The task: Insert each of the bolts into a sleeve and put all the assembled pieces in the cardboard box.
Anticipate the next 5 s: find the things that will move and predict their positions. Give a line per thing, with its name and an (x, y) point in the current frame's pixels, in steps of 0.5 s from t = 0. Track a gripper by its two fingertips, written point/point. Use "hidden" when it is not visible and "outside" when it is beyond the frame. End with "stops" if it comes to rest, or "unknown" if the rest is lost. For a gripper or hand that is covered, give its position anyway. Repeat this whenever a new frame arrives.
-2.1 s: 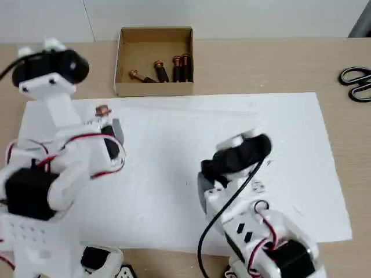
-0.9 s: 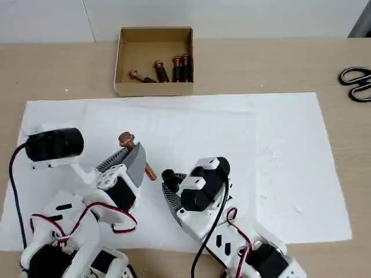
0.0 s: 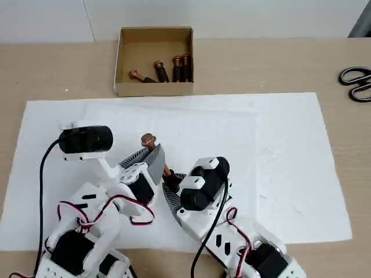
copper bolt: (158, 157) (165, 168) (168, 174) (172, 177) (171, 177) (173, 177) (177, 177) (180, 176) (188, 164) (197, 149) (207, 134)
black sleeve: (172, 180) (172, 181) (171, 182) (173, 182) (172, 181) (175, 181) (178, 181) (181, 180) (189, 168) (198, 153) (208, 137)
left gripper: (149, 148)/(160, 144) (158, 161)/(170, 160) (162, 168)/(174, 168) (165, 169)/(180, 178) (163, 169)/(181, 180) (154, 158)/(168, 167) (143, 146)/(152, 151) (132, 133)/(137, 134) (131, 115)/(135, 115) (131, 96)/(137, 96) (132, 77)/(138, 77)
right gripper: (163, 184)/(177, 174) (164, 184)/(178, 175) (164, 186)/(177, 176) (165, 185)/(179, 176) (165, 185)/(178, 175) (167, 183)/(180, 174) (169, 181)/(184, 173) (172, 179)/(187, 171) (180, 168)/(195, 161) (190, 154)/(204, 149) (199, 141)/(214, 136)

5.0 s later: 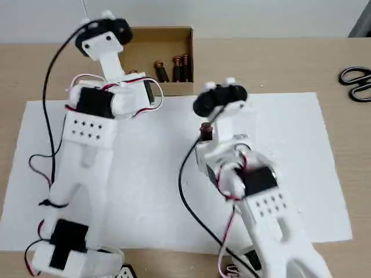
copper bolt: (207, 134) (194, 91) (185, 65) (181, 65) (177, 66) (173, 67) (170, 68) (167, 69) stops
black sleeve: (208, 137) (195, 93) (186, 68) (182, 68) (178, 69) (174, 70) (171, 71) (168, 73) stops
left gripper: (132, 77)/(138, 77) (135, 104)/(140, 105) (137, 122)/(142, 123) (137, 127)/(142, 128) (138, 131)/(142, 133) (138, 132)/(143, 133) (138, 131)/(143, 132) (138, 129)/(143, 130) (127, 106)/(132, 107) (113, 78)/(118, 78) (83, 102)/(88, 102)
right gripper: (199, 141)/(214, 136) (189, 99)/(202, 94) (181, 73)/(193, 69) (177, 72)/(189, 68) (173, 71)/(184, 68) (170, 70)/(181, 66) (167, 69)/(179, 65) (165, 67)/(177, 64) (174, 64)/(185, 61) (185, 59)/(195, 57) (210, 52)/(219, 49)

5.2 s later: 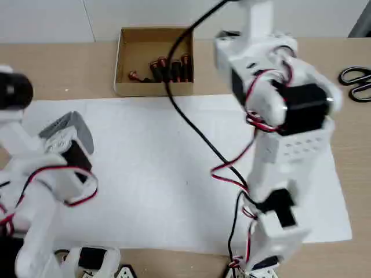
left gripper: (71, 112)/(76, 112) (68, 130)/(73, 130) (71, 147)/(76, 148) (81, 153)/(85, 153) (90, 159)/(94, 159) (101, 161)/(106, 161) (108, 163)/(112, 164) (110, 164)/(115, 165) stops
right gripper: (219, 49)/(228, 46) (244, 97)/(252, 93) (251, 149)/(259, 145) (247, 160)/(254, 157) (242, 171)/(248, 168) (237, 173)/(243, 170) (235, 173)/(241, 170) stops

